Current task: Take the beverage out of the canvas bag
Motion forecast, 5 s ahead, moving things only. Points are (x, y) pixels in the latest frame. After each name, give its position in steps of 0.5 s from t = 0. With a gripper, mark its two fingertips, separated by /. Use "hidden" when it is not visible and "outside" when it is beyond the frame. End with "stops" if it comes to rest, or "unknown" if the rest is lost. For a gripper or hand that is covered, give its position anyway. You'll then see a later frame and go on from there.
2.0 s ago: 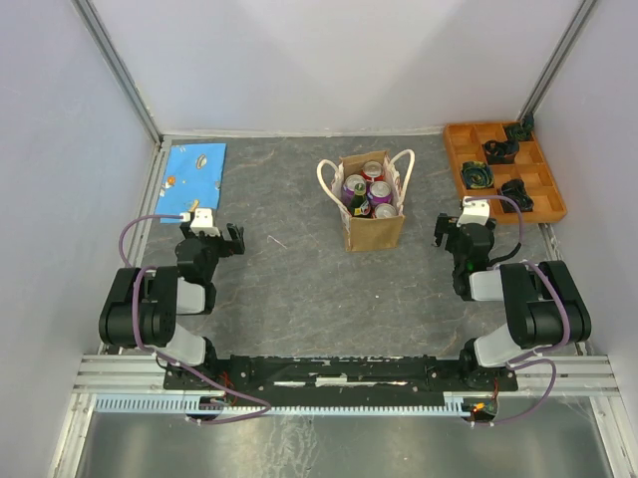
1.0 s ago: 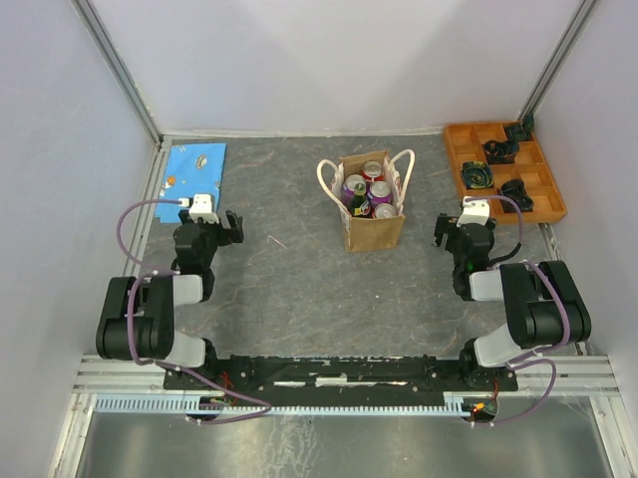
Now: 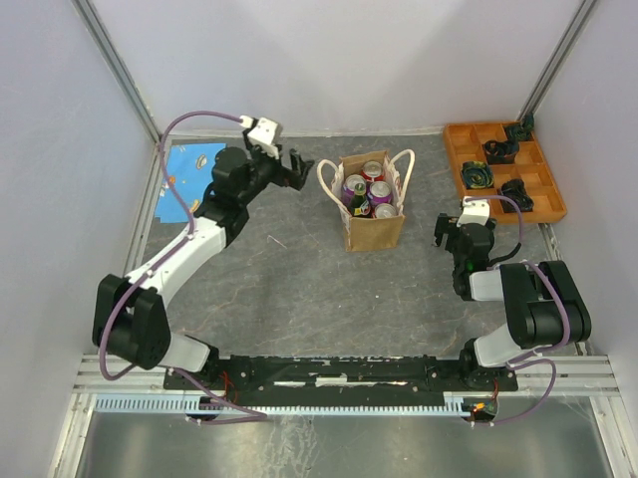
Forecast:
green glass bottle: (360, 207) (360, 207) (360, 207) (360, 207) (360, 207) (360, 207) (361, 206) (365, 188) (361, 143) (280, 129) (291, 171)
robot's left gripper: (282, 146)/(311, 159) (337, 136)/(345, 143) (364, 167)/(371, 177) (366, 177)/(374, 190) (364, 184)/(373, 197) (369, 188)/(373, 194) (370, 187)/(374, 195) (377, 168)/(382, 176) (377, 117)/(383, 125) (298, 79)/(307, 86) (291, 127)/(300, 132)

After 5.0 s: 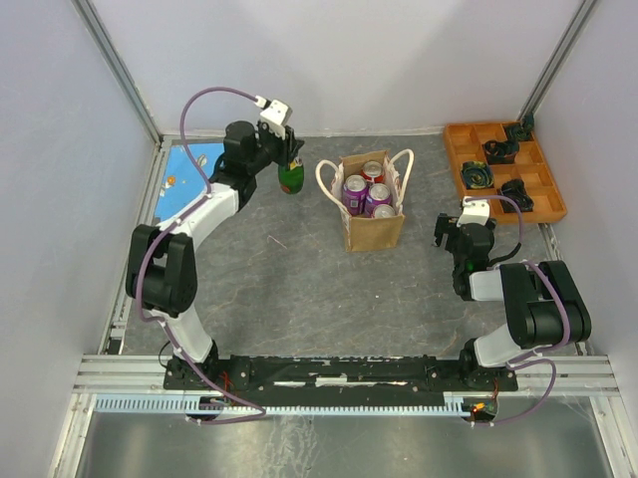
green glass bottle: (291, 172) (291, 185) stops
robot's left gripper: (293, 134)/(301, 139) (293, 152)/(301, 157) (294, 157)/(302, 161) (284, 148)/(310, 161) (290, 112)/(316, 128) (350, 105)/(365, 131) (354, 163)/(367, 183) (355, 169)/(369, 190) (351, 171)/(365, 192) (351, 176)/(364, 195) (351, 187)/(362, 204)

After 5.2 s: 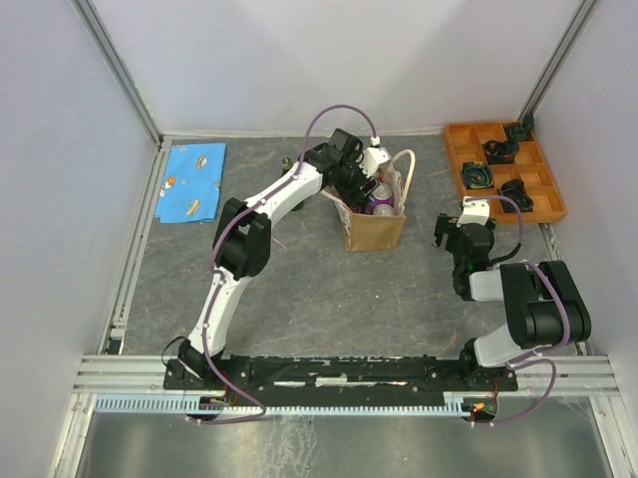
purple soda can: (355, 196) (354, 183) (325, 148) (281, 119) (261, 164) (260, 182) (258, 189) (256, 196) stops
robot's left gripper: (352, 187)/(363, 204) (355, 166)/(367, 184) (354, 134)/(368, 154) (270, 102)/(292, 117) (249, 159)/(271, 166) (243, 177)/(266, 181) (244, 193)/(266, 196) (241, 188)/(270, 190) (237, 169)/(266, 172) (305, 120)/(332, 139) (363, 170)/(381, 188)

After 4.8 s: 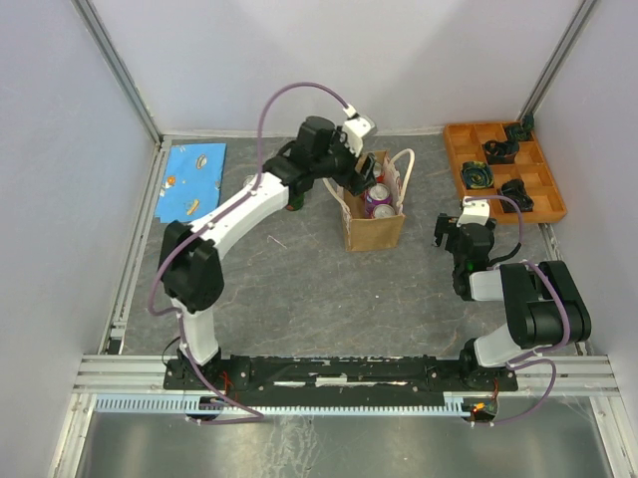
robot's left gripper: (357, 163)/(375, 181) (368, 175)/(388, 193) (366, 198)/(390, 215) (365, 201)/(390, 216) (372, 195)/(397, 210) (368, 203)/(393, 217) (369, 204)/(394, 218) (368, 204)/(394, 218) (374, 209)/(396, 221) (377, 211)/(395, 221) (373, 212)/(390, 225)

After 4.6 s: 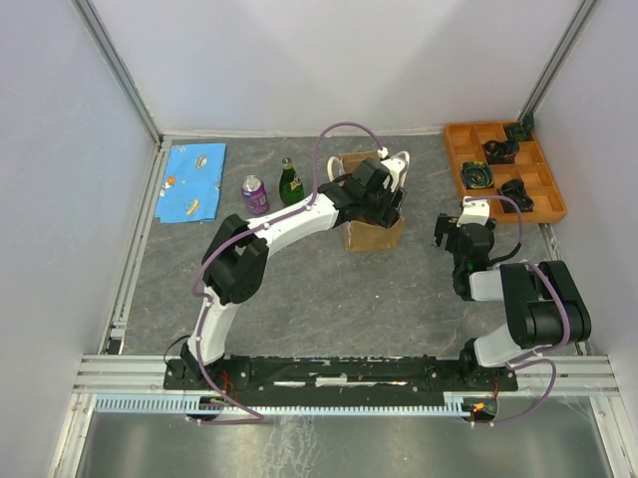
red cola can: hidden hidden (371, 196) (342, 185) (311, 197) (283, 208) (288, 214) stops
robot's left gripper: (377, 211)/(395, 221) (372, 209)/(389, 223) (379, 175)/(397, 191) (302, 114)/(327, 127) (256, 161)/(281, 167) (268, 190)/(290, 194) (275, 200)/(296, 204) (278, 204)/(299, 207) (272, 196)/(302, 200) (322, 113)/(352, 136) (364, 162)/(380, 179)

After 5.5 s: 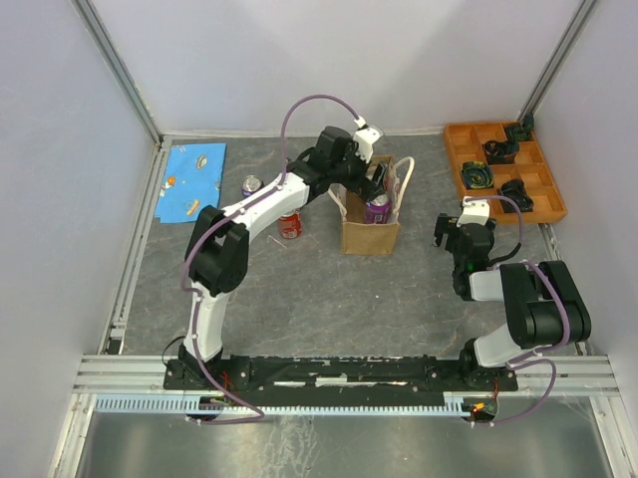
purple soda can: (377, 208) (377, 208) (376, 201) (374, 193) (373, 186) (310, 156) (261, 133) hidden hidden hidden (256, 222)
robot's left gripper: (363, 174)/(385, 192) (365, 190)/(388, 206) (364, 198)/(387, 213) (369, 198)/(387, 209) (368, 173)/(386, 186) (312, 103)/(338, 117) (245, 171)/(271, 177) (234, 204)/(259, 204) (241, 217)/(264, 216) (246, 217)/(268, 216) (238, 199)/(269, 197)

